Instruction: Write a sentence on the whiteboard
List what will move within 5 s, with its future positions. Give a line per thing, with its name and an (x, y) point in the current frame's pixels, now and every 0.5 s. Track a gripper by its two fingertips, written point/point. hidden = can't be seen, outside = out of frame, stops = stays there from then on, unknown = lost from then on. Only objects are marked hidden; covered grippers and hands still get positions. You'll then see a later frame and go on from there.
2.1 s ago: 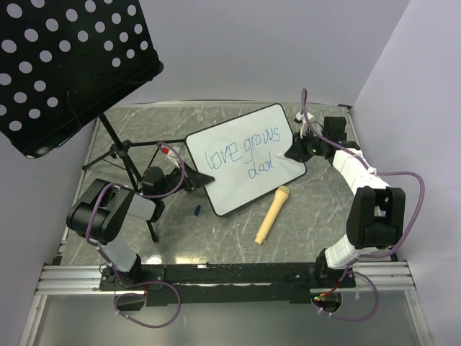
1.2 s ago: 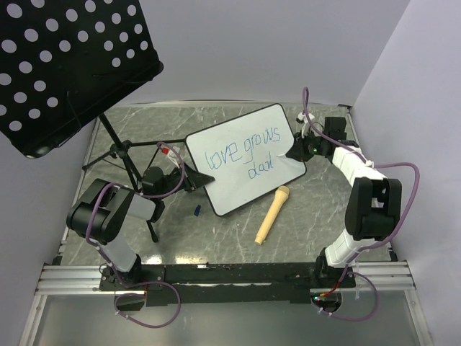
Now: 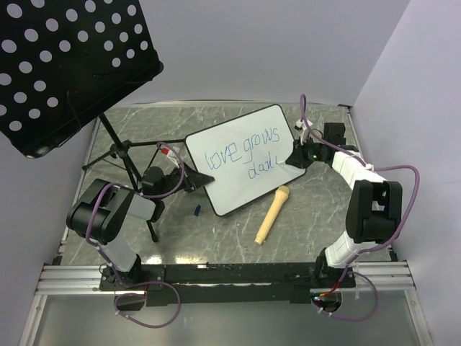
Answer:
whiteboard with black rim: (246, 160) (246, 160) (246, 160) (246, 160) (246, 160) (245, 160) (244, 159) (245, 159) (245, 158) (249, 156) (256, 146)
white marker pen: (287, 161) (287, 159) (289, 152) (290, 156) (290, 165) (286, 170) (286, 164) (295, 157) (300, 154) (301, 152) (307, 153)
robot's left gripper: (213, 178)/(213, 178) (213, 178)/(213, 178) (213, 178)/(213, 178) (213, 178)/(213, 178) (213, 178)/(213, 178) (213, 178)/(213, 178) (213, 178)/(213, 178) (213, 178)/(213, 178) (213, 178)/(213, 178) (214, 176)/(214, 176) (218, 167)/(219, 167)
robot's right gripper: (286, 161)/(287, 161) (288, 159)/(289, 158) (290, 152)/(291, 151) (290, 154)/(291, 153) (290, 166)/(291, 165) (285, 171)/(287, 170) (283, 167)/(284, 166) (302, 155)/(303, 154) (300, 154)/(301, 153) (300, 153)/(301, 152) (309, 148)/(311, 147)

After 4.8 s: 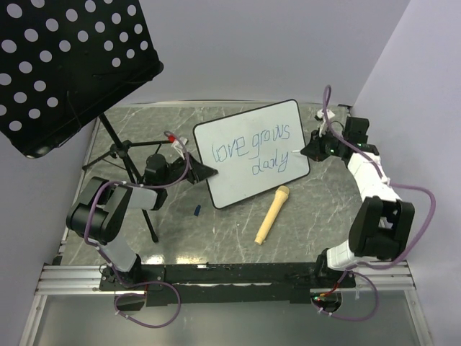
whiteboard with black rim: (251, 154) (261, 138) (265, 124) (259, 111) (259, 107) (253, 108) (244, 114) (236, 121) (234, 124) (231, 127) (231, 127)
white marker pen: (302, 151) (312, 154) (318, 156) stops
robot's left gripper: (217, 171)/(217, 171) (223, 151)/(224, 152) (227, 131)/(228, 131) (224, 114)/(225, 114) (228, 111)/(228, 112) (223, 116)/(224, 116) (214, 128)/(215, 128) (210, 142)/(210, 142) (209, 148)/(210, 148) (209, 154)/(212, 154) (208, 157)/(214, 159)
robot's right gripper: (302, 151)/(303, 150) (316, 152)/(318, 151) (321, 156)/(323, 155) (320, 158)/(322, 158) stops

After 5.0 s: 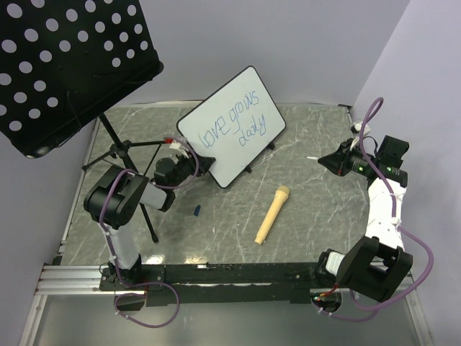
white marker pen: (317, 159) (317, 159) (317, 159) (316, 159) (316, 159) (316, 159) (315, 159) (314, 160) (280, 180) (261, 196) (258, 198)
blue marker cap: (197, 210) (197, 210) (197, 210) (197, 210) (197, 210) hidden hidden hidden hidden (240, 208) (242, 210)
robot's left gripper: (208, 157)/(214, 158) (204, 156)/(217, 159) (191, 166)/(208, 169) (178, 189)/(198, 186) (182, 208)/(201, 210) (192, 209)/(203, 211) (194, 211)/(200, 213) (200, 214)/(203, 215) (218, 211)/(221, 212) (236, 209)/(238, 211) (239, 211)/(241, 213)
robot's right gripper: (319, 159)/(320, 158) (319, 159)/(320, 158) (318, 159)/(320, 158) (318, 159)/(319, 158) (318, 159)/(319, 158) (318, 159)/(319, 158) (318, 159)/(319, 158) (317, 160)/(318, 159) (282, 179)/(282, 178) (262, 195)/(262, 194) (260, 196)/(260, 195)

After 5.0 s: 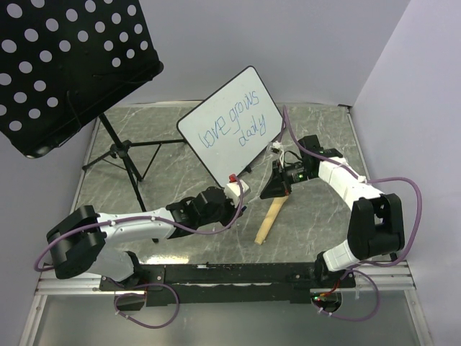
white marker pen: (258, 197) (257, 199) (256, 201) (254, 203) (254, 205) stops
robot's left gripper: (239, 211)/(241, 213) (240, 211)/(242, 213) (240, 211)/(242, 213) (241, 210)/(243, 212) (241, 211)/(243, 214) (242, 213)/(243, 216) (242, 212)/(243, 214) (242, 211)/(244, 213) (242, 209)/(244, 211) (243, 207)/(245, 209) (249, 198)/(253, 204)
robot's right gripper: (260, 196)/(260, 195) (260, 198)/(260, 197) (258, 199)/(258, 198) (255, 201)/(255, 200) (253, 204)/(253, 203) (252, 207)/(252, 206) (252, 206)/(252, 206) (252, 206)/(252, 204) stops

